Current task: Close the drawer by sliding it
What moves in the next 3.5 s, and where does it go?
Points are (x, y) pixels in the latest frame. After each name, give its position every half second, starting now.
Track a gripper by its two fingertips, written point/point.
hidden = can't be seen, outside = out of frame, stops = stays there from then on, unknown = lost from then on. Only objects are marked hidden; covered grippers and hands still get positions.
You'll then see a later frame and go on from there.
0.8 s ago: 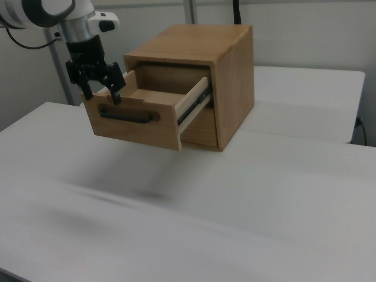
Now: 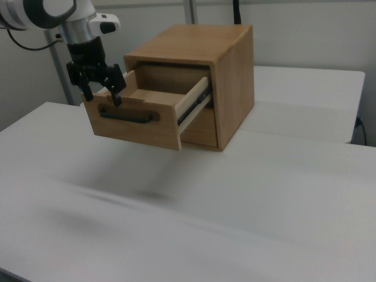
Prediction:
wooden drawer with black handle: (147, 109) (153, 104) (158, 99) (164, 94) (167, 90) (171, 86) (173, 83) (173, 83)
gripper: (120, 104)/(94, 100) (126, 120)/(105, 119) (137, 124)/(136, 124) (165, 104)/(165, 104) (182, 88)/(182, 88) (165, 102)/(164, 102) (104, 97)/(102, 95) (107, 102)/(91, 96)

